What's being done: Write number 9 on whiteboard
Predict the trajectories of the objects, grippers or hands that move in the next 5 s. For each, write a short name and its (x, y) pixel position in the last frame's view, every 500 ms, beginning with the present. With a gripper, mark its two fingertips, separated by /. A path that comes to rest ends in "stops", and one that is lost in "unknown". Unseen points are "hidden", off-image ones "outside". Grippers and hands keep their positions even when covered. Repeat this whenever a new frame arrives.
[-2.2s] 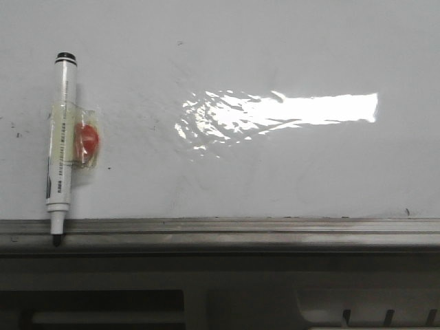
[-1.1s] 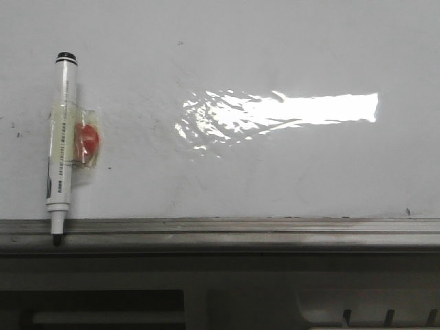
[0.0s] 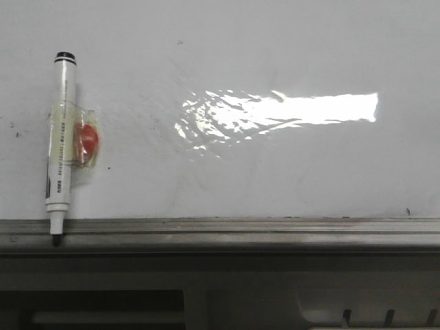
white marker with taped red magnet: (63, 146) (63, 146) (63, 146) (64, 144) (67, 141) (70, 137) (97, 139) (102, 138) (106, 136) (110, 134) (113, 122)
left black gripper: outside outside outside (48, 173)/(10, 190) (65, 175)/(32, 184) (81, 177)/(54, 178) (98, 203)/(77, 182) (94, 230)/(77, 185) (98, 227)/(81, 180) (104, 218)/(86, 172) (97, 207)/(86, 164)
right black gripper: outside outside outside outside outside outside outside (370, 8)/(388, 8) (235, 55)/(281, 49) (67, 113)/(148, 100) (111, 115)/(137, 100)

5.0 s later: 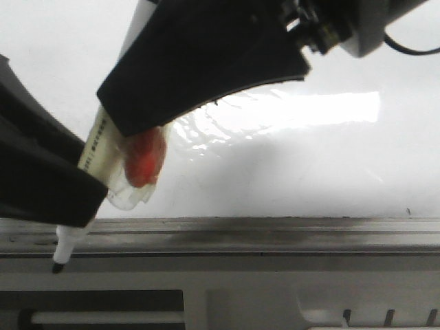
white marker with taped red magnet: (113, 122) (178, 76) (243, 30) (287, 3) (298, 7) (299, 19) (311, 32) (277, 53) (200, 12) (170, 46) (159, 55)
left black gripper: (97, 207)/(86, 164) outside outside outside outside outside outside outside outside (110, 85)/(114, 66) (162, 112)/(134, 89)
right black gripper: (111, 115)/(137, 100) outside outside outside outside (310, 15)/(323, 10) outside outside outside (205, 12)/(192, 2) (184, 29)/(172, 10)

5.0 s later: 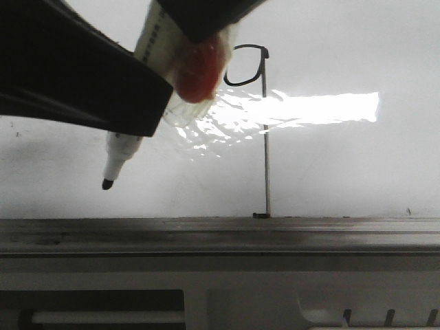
white marker with taped red magnet: (159, 55) (147, 59) (129, 41) (108, 28) (86, 41) (71, 59) (82, 77) (83, 77) (82, 77) (82, 79) (81, 80)
left black gripper: (162, 112)/(134, 89) (157, 109)/(126, 92) (146, 75)/(113, 69) (128, 48)/(96, 52) (104, 71)/(75, 77) (93, 86)/(65, 95) (103, 103)/(76, 112) (107, 103)/(78, 112) (120, 88)/(67, 108) (137, 67)/(52, 104) outside

